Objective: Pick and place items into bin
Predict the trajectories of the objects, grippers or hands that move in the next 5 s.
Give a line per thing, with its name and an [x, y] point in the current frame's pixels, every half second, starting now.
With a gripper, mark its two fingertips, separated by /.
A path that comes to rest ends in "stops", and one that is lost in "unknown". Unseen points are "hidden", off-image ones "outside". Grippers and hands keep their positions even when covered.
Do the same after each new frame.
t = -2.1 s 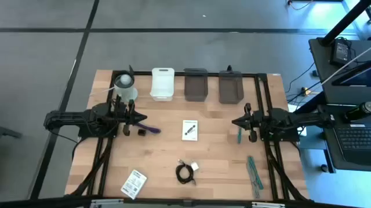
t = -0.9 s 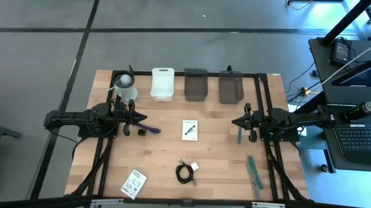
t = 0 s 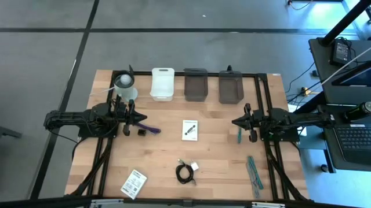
teal pen-like tool: [239, 131] [239, 131] [239, 131] [239, 131] [239, 131] [239, 130] [236, 125] [234, 120] [220, 107] [205, 93] [196, 84]
robot's right gripper: [232, 123]/[232, 122] [233, 121]/[233, 121] [231, 105]/[231, 105] [240, 101]/[240, 101] [240, 119]/[244, 119] [238, 129]/[245, 129] [238, 131]/[241, 131] [233, 117]/[234, 117] [212, 71]/[212, 71] [195, 80]/[196, 80] [193, 82]/[196, 79]

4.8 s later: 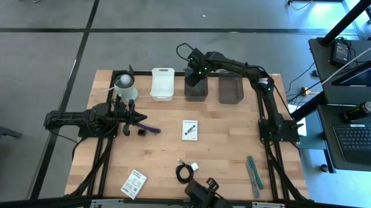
robot's left gripper: [147, 118]/[147, 118] [147, 118]/[147, 118] [147, 118]/[147, 118] [147, 117]/[147, 117] [147, 113]/[147, 113] [156, 103]/[156, 103] [169, 106]/[169, 107] [162, 113]/[162, 114] [159, 118]/[159, 124] [157, 129]/[156, 136] [157, 132]/[157, 133]
robot's right gripper: [193, 81]/[195, 80] [193, 76]/[196, 73] [209, 68]/[212, 66] [210, 111]/[211, 111] [210, 135]/[210, 135] [221, 142]/[221, 142] [230, 142]/[230, 142] [227, 132]/[228, 132] [226, 128]/[227, 127] stops

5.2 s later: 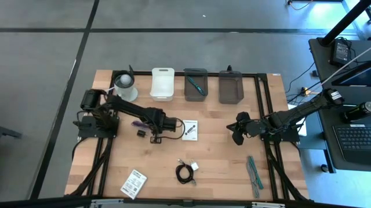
purple brush: [146, 125] hidden [192, 74] [196, 80] [197, 84] [196, 86] [196, 86] [196, 86] hidden [196, 86] [196, 86]
robot's left gripper: [159, 128]/[159, 129] [174, 100]/[174, 101] [199, 60]/[199, 61] [199, 65]/[200, 65] [198, 71]/[200, 71] [194, 74]/[198, 74] [197, 68]/[200, 69] [200, 84]/[200, 84] [191, 110]/[191, 110] [186, 127]/[186, 127] [179, 123]/[179, 123]
robot's right gripper: [227, 128]/[227, 127] [227, 127]/[227, 126] [226, 126]/[226, 125] [226, 126]/[226, 125] [226, 126]/[226, 125] [226, 126]/[226, 125] [226, 126]/[226, 125] [226, 126]/[226, 125] [226, 125]/[226, 125] [222, 126]/[222, 126] [213, 125]/[213, 124]

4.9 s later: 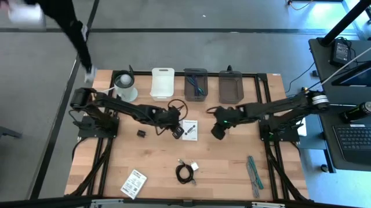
white illustrated booklet: [190, 130] [190, 130] [190, 130] [190, 130] [189, 130] [189, 130] [189, 129] [188, 128] [197, 111] [206, 94] [218, 76]
robot's left gripper: [180, 125]/[180, 125] [180, 123]/[180, 123] [181, 125]/[182, 127] [183, 127]/[184, 128] [182, 127]/[183, 128] [182, 127]/[183, 128] [182, 127]/[183, 128] [182, 126]/[183, 127] [177, 119]/[179, 121] [169, 111]/[169, 114] [168, 106]/[169, 109]
robot's right gripper: [215, 126]/[215, 125] [203, 124]/[204, 123] [200, 122]/[203, 121] [198, 125]/[200, 124] [198, 125]/[200, 124] [197, 126]/[201, 124] [191, 129]/[195, 128] [191, 130]/[192, 129] [191, 130]/[191, 130] [194, 110]/[194, 110] [221, 76]/[221, 76]

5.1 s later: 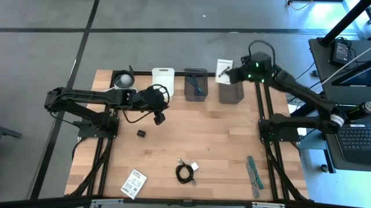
white illustrated booklet: [224, 72] [233, 81] [230, 87] [230, 88] stops
robot's left gripper: [168, 104]/[169, 106] [167, 97]/[169, 99] [167, 96]/[168, 97] [167, 96]/[168, 98] [167, 96]/[168, 98] [165, 96]/[166, 97] [158, 100]/[159, 102] [159, 106]/[160, 114] [152, 111]/[150, 120] [144, 124]/[141, 132] [142, 129]/[139, 137]
robot's right gripper: [226, 72]/[227, 72] [233, 80]/[234, 80] [231, 86]/[232, 86] [230, 85]/[233, 85] [231, 85]/[235, 85] [230, 75]/[233, 75] [220, 104]/[221, 103] [216, 131]/[217, 130] [218, 139]/[219, 138] stops

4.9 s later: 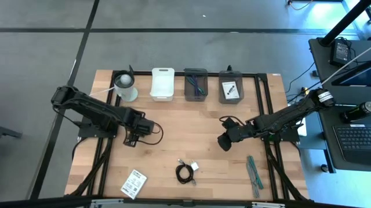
black plug adapter: [141, 133] hidden hidden hidden hidden hidden hidden hidden [160, 86] stops
robot's left gripper: [140, 129]/[138, 137] [141, 129]/[138, 137] [145, 132]/[143, 139] [143, 135]/[142, 140] [158, 130]/[157, 135] [170, 90]/[172, 94] [163, 83]/[164, 87] [161, 84]/[163, 89] [164, 72]/[168, 79] [176, 86]/[179, 90] [175, 124]/[175, 124]
robot's right gripper: [218, 139]/[219, 138] [218, 139]/[219, 138] [218, 139]/[219, 138] [218, 139]/[219, 138] [218, 139]/[219, 138] [218, 139]/[219, 138] [216, 131]/[217, 131] [216, 127]/[217, 127] [216, 127]/[217, 127] [216, 128]/[217, 127] [218, 131]/[219, 130]

